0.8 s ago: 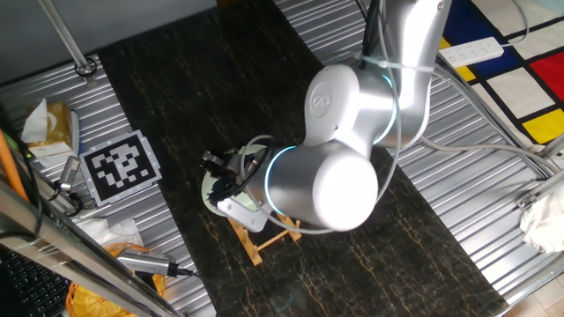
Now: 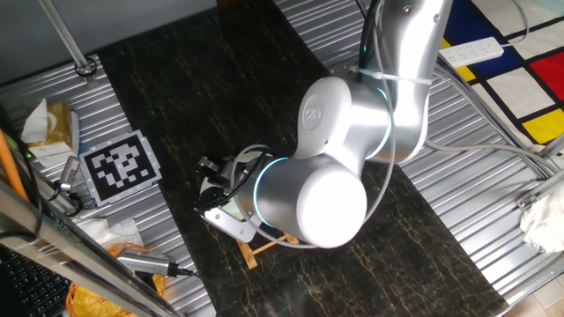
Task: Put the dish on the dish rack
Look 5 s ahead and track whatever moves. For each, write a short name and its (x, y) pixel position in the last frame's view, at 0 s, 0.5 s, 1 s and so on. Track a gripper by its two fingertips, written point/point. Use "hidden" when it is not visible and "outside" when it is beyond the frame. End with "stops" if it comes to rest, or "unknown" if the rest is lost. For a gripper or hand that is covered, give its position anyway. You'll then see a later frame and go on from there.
pale green dish: (241, 190) (245, 193) (247, 192) (248, 191) (249, 191) (250, 193) (250, 200) stops
gripper: (211, 173)/(210, 172) (211, 174)/(211, 174) (217, 178)/(206, 169) (222, 182)/(202, 167) (219, 181)/(205, 169) (220, 184)/(205, 167) (221, 188)/(204, 167) (220, 187)/(204, 167) (220, 168)/(207, 152) (218, 149)/(217, 148) (230, 141)/(230, 141)

